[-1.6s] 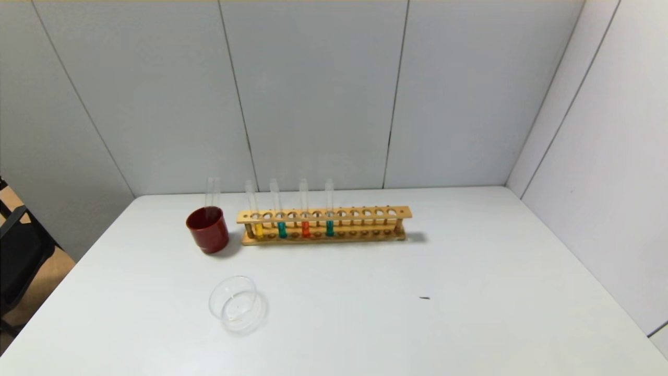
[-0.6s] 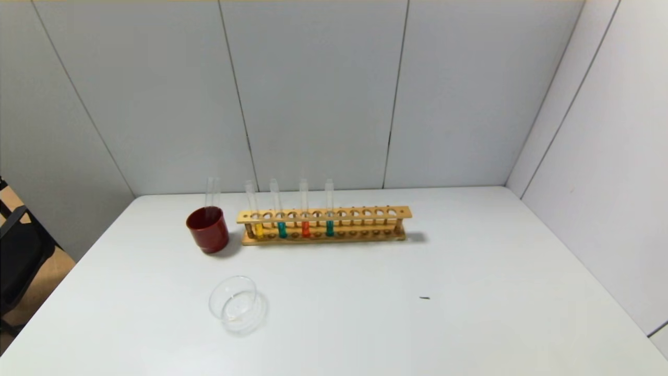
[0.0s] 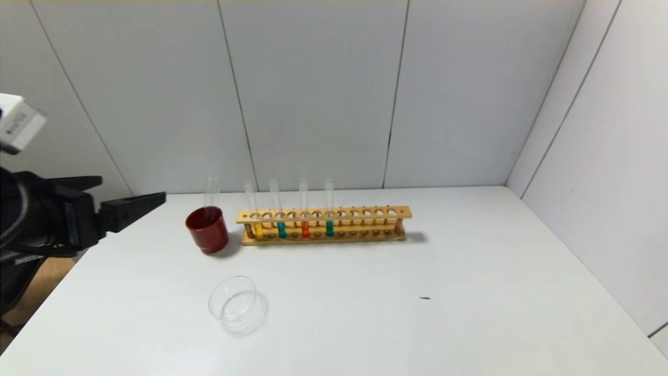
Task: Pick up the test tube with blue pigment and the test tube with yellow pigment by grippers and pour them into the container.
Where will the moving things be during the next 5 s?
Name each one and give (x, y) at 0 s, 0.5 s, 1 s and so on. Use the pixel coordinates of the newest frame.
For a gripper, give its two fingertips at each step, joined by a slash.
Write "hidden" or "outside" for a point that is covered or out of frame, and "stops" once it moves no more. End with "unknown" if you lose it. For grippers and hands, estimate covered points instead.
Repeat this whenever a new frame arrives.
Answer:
test tube with yellow pigment: (255, 210) (255, 210) (255, 210) (255, 210) (255, 210) (255, 210) (255, 207) (244, 176) (218, 154) (166, 212) (157, 223)
robot's left gripper: (91, 184)/(150, 197) (182, 189)/(229, 196) (214, 193)/(256, 200) (225, 189)/(265, 195) (230, 191)/(267, 196) (245, 193)/(259, 196) (252, 194)/(258, 195) (247, 159)/(253, 160) (217, 114)/(224, 115) (177, 195)/(182, 202) (181, 216)/(182, 225)

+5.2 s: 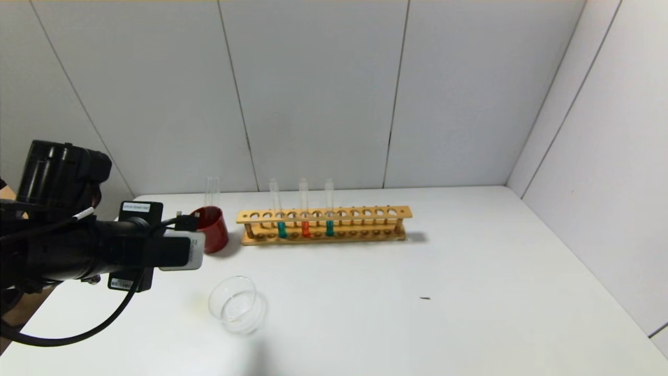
test tube with yellow pigment: (160, 229) (168, 233) (176, 237) (187, 241) (197, 243) (206, 237) (207, 233) (206, 228) (205, 225) (191, 220) (178, 210)
robot's left gripper: (184, 235)/(183, 245) (187, 246)/(184, 255) (194, 252)/(191, 259) (201, 255)/(197, 262) (212, 258)/(207, 265) (220, 250)/(215, 256) (220, 248)/(215, 254) (220, 242)/(215, 247) (218, 240)/(212, 244) (210, 234)/(205, 241) (188, 198)/(191, 206)

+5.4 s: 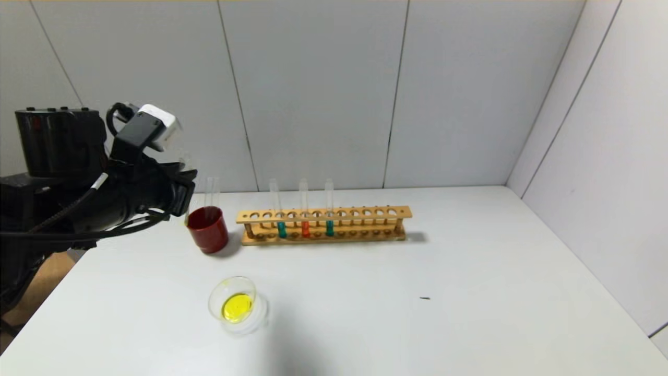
test tube with yellow pigment: (185, 191) (191, 196) (197, 201) (203, 207) (206, 211) stops
robot's left gripper: (184, 170)/(192, 173) (184, 154)/(191, 156) (196, 178)/(202, 179) (203, 188)/(209, 189) (205, 193)/(211, 194) (198, 191)/(219, 195) (183, 178)/(224, 186) (159, 161)/(210, 176) (76, 205)/(145, 226) (80, 214)/(141, 249) (139, 197)/(189, 220)

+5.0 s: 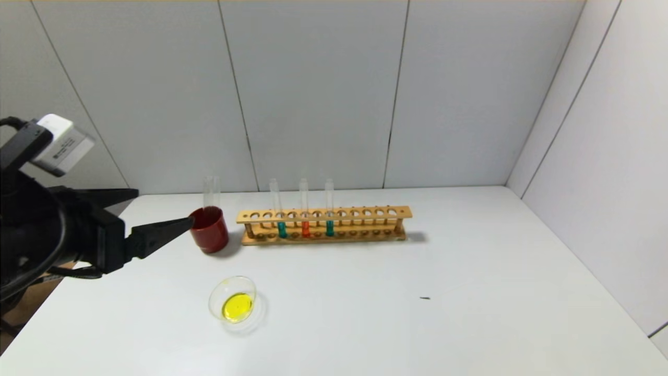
test tube with blue pigment: (279, 209) (279, 209) (279, 209) (279, 209) (279, 209) (279, 207) (280, 205) (246, 206) (212, 207) (184, 210) (180, 219)
robot's left gripper: (139, 197)/(189, 220) (213, 187)/(254, 200) (238, 188)/(274, 198) (250, 187)/(285, 196) (262, 188)/(289, 195) (277, 191)/(282, 192) (280, 181)/(285, 183) (270, 130)/(276, 131) (239, 154)/(245, 158) (207, 200)/(209, 208) (202, 237)/(200, 246)

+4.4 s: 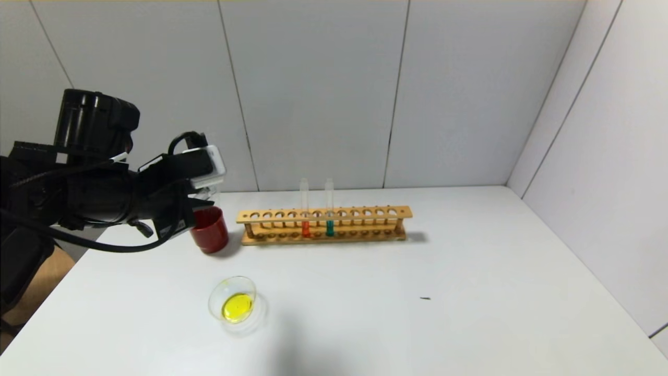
test tube with blue pigment: (185, 208) (181, 217) (177, 227) (193, 229) (198, 227) (195, 231) (198, 226) (199, 223) (198, 224) (197, 222) (196, 219)
robot's left gripper: (208, 195)/(211, 203) (203, 233)/(201, 242) (200, 241)/(196, 249) (212, 242)/(207, 249) (213, 242)/(208, 248) (209, 244)/(203, 250) (212, 245)/(206, 250) (214, 240)/(208, 246) stops

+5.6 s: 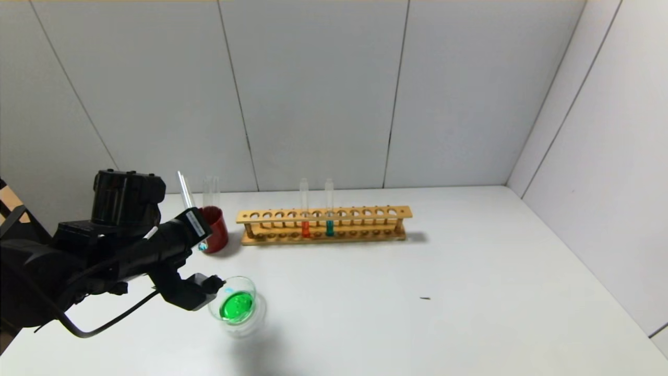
test tube with blue pigment: (192, 211) (186, 206) (182, 204) (191, 187) (193, 182) (193, 197) (193, 211) (197, 216) (201, 219) stops
robot's left gripper: (206, 231)/(200, 236) (203, 225)/(198, 230) (189, 205)/(191, 214) (194, 153)/(202, 155) (194, 159)/(201, 160) (188, 183)/(195, 184) (189, 192)/(196, 193) (183, 192)/(206, 195) (170, 178)/(213, 185) (165, 157)/(210, 164) (105, 112)/(165, 121)

